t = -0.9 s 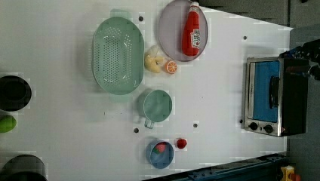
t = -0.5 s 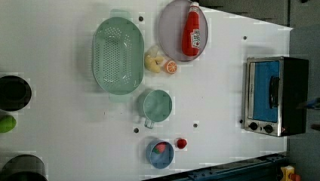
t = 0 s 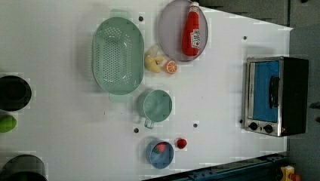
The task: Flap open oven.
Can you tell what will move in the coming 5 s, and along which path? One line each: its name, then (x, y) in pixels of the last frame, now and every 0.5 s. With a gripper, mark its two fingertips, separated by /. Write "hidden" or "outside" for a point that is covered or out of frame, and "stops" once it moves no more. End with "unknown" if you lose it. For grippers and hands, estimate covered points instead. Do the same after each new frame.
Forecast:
blue oven door with black handle: (265, 91) (265, 91) (265, 91) (265, 91) (265, 91) (265, 91) (265, 91) (258, 91) (250, 91) (241, 91) (238, 90)
robot gripper: (310, 106)/(318, 116) (307, 106)/(309, 112) (305, 101)/(305, 104) (296, 97)/(296, 99) (282, 96)/(282, 98) (276, 94)/(276, 97) (276, 94)/(276, 96) (264, 93)/(264, 96) (249, 92)/(249, 95) (234, 91)/(234, 94) (229, 90)/(229, 94)

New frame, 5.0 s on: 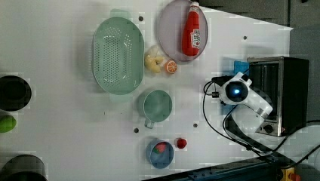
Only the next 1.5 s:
robot gripper: (229, 90)/(229, 94) (229, 81)/(229, 85) (250, 87)/(251, 91) (262, 90)/(263, 95)

